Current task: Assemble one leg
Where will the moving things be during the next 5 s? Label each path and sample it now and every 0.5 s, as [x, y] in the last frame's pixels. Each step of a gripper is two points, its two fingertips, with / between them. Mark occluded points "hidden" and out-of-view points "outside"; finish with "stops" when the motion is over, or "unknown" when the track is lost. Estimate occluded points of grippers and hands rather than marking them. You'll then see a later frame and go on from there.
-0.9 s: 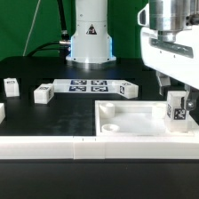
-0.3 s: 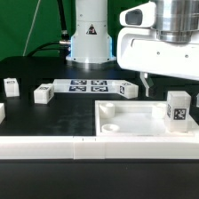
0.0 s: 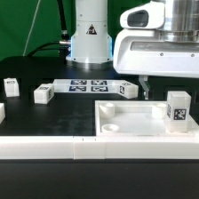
white table leg with tags: [178, 112] [178, 112] [177, 112] [177, 112] [177, 112] [178, 112] [178, 112] [178, 112] [178, 112] [177, 111] [172, 112]
white square tabletop: [142, 123] [142, 123] [142, 123] [142, 123] [142, 122] [142, 122] [142, 122] [142, 122] [142, 122] [142, 122] [138, 121]
gripper: [156, 99]/[196, 101] [162, 101]/[191, 100] [169, 100]/[186, 101] [173, 99]/[188, 103] [176, 99]/[186, 104] [178, 99]/[185, 104] [167, 96]/[194, 107] [159, 99]/[197, 105] [157, 102]/[196, 103] [165, 103]/[186, 102] [167, 103]/[185, 104]

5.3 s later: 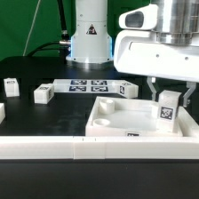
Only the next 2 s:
white table leg with tags: [168, 112] [154, 110] stops
white square tabletop: [135, 120] [125, 117] stops
gripper: [160, 101]/[177, 105] [146, 98]/[160, 104] [140, 96]/[167, 107] stops

